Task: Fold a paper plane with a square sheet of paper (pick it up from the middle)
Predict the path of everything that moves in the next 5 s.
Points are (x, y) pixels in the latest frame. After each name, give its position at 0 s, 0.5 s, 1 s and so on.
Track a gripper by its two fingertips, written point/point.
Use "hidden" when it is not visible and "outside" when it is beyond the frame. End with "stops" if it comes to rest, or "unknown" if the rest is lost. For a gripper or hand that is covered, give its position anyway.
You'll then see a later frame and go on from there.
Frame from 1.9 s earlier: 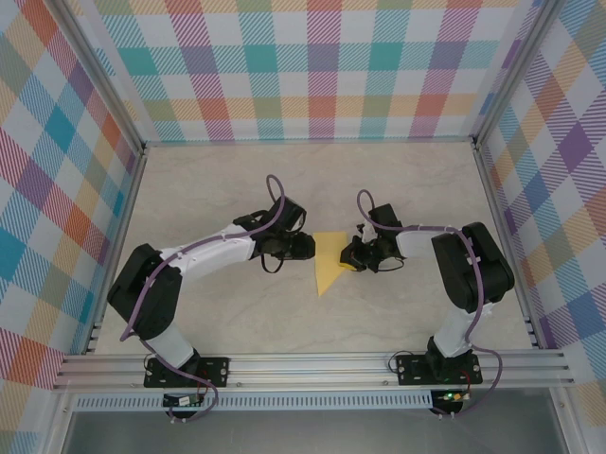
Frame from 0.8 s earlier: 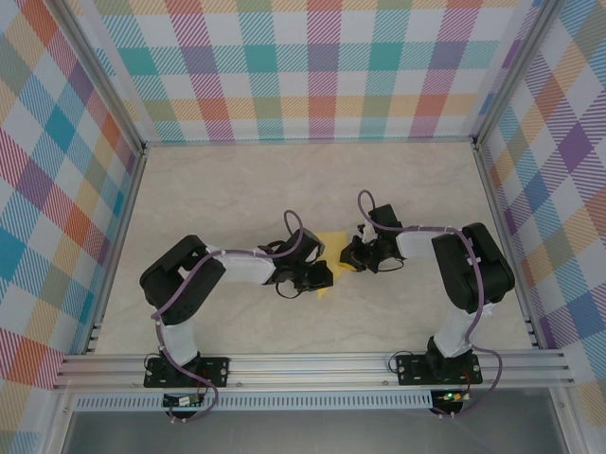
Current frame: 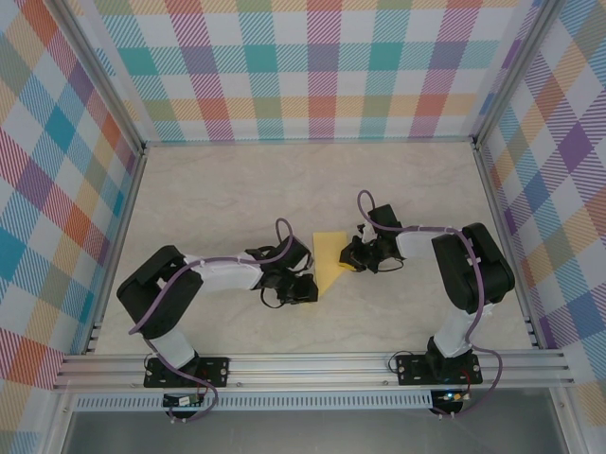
robot's left gripper: (312, 301)/(315, 300) (327, 276)/(331, 276) (326, 283)/(327, 282) (325, 283)/(326, 283) (323, 283)/(325, 283) (320, 285)/(321, 285) (312, 289)/(316, 289) (307, 270)/(317, 270) (304, 262)/(314, 261) (304, 265)/(311, 265) (305, 268)/(311, 268)
robot's right gripper: (340, 263)/(341, 264) (340, 263)/(342, 264) (341, 258)/(343, 259) (330, 264)/(331, 265) (333, 269)/(334, 270) (344, 256)/(346, 258) (350, 242)/(356, 246) (356, 235)/(378, 247) (351, 244)/(370, 255) (340, 255)/(353, 266) (332, 253)/(344, 263)

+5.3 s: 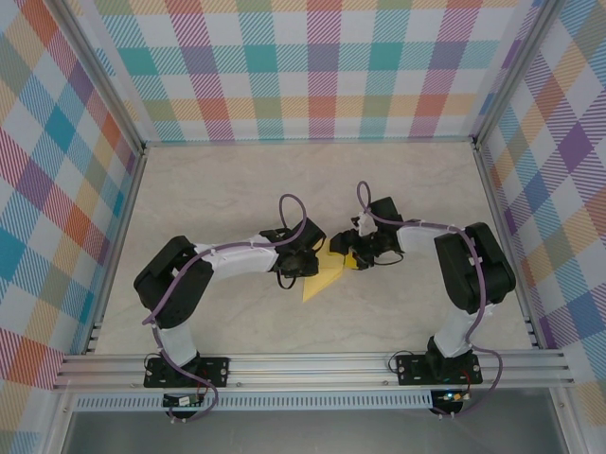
robot's left gripper: (305, 269)/(311, 269) (301, 267)/(309, 266) (303, 276)/(320, 277) (308, 281)/(328, 286) (307, 283)/(325, 288) (310, 284)/(323, 288) (308, 282)/(319, 286) (310, 284)/(314, 285) (316, 286)/(316, 286) (315, 282)/(315, 282) (321, 278)/(321, 278)

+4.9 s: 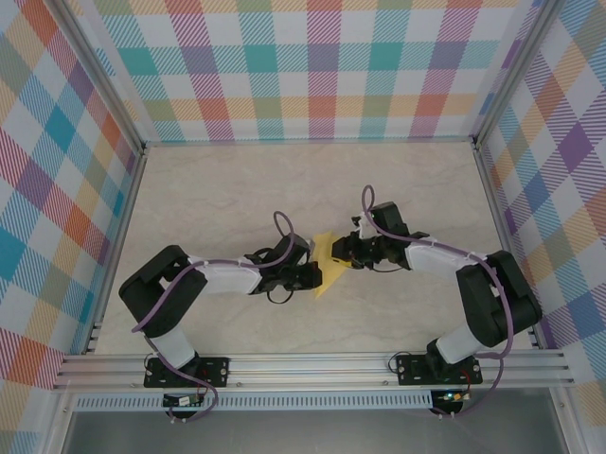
robot's right gripper: (328, 255)/(333, 259) (319, 261)/(322, 263) (318, 258)/(321, 260) (321, 259)/(325, 262) (319, 254)/(323, 257) (320, 258)/(323, 261) (320, 258)/(324, 261) (320, 258)/(324, 261) (321, 259)/(326, 262) (329, 253)/(333, 256) (322, 255)/(325, 258)

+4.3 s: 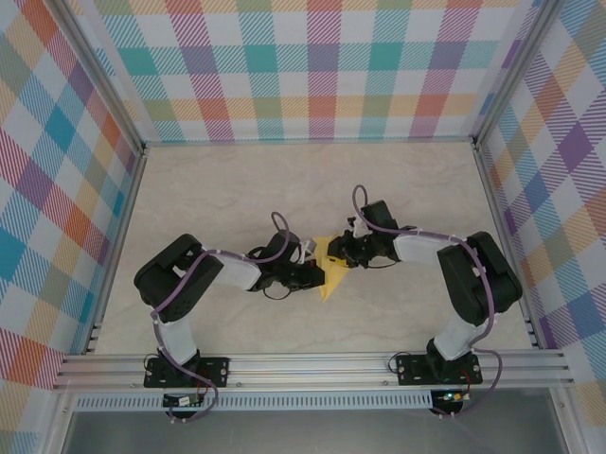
robot's left gripper: (326, 281)/(326, 281) (326, 280)/(326, 280) (325, 280)/(325, 280) (324, 280)/(324, 280) (323, 280)/(324, 279) (318, 282)/(322, 281) (315, 286)/(322, 285) (318, 284)/(326, 283) (317, 285)/(324, 284) (320, 286)/(327, 285) (322, 286)/(323, 286)

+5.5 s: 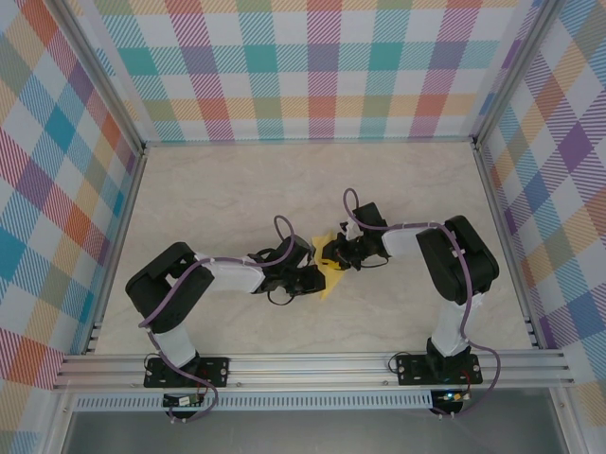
robot's left gripper: (321, 288)/(324, 287) (318, 289)/(320, 289) (303, 295)/(307, 294) (324, 274)/(328, 273) (326, 283)/(330, 282) (321, 290)/(325, 289) (323, 281)/(328, 279) (326, 281)/(331, 279) (323, 287)/(329, 285) (318, 285)/(324, 282) (318, 291)/(321, 289)

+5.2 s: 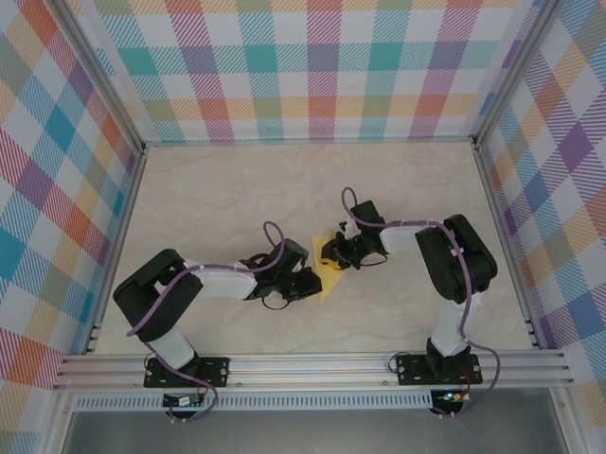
robot's left gripper: (318, 291)/(321, 290) (322, 290)/(322, 290) (323, 292)/(323, 292) (320, 293)/(323, 292) (319, 294)/(320, 293) (315, 295)/(316, 295) (325, 281)/(328, 280) (324, 289)/(328, 288) (326, 291)/(329, 289) (323, 299)/(327, 298) (314, 288)/(317, 286)

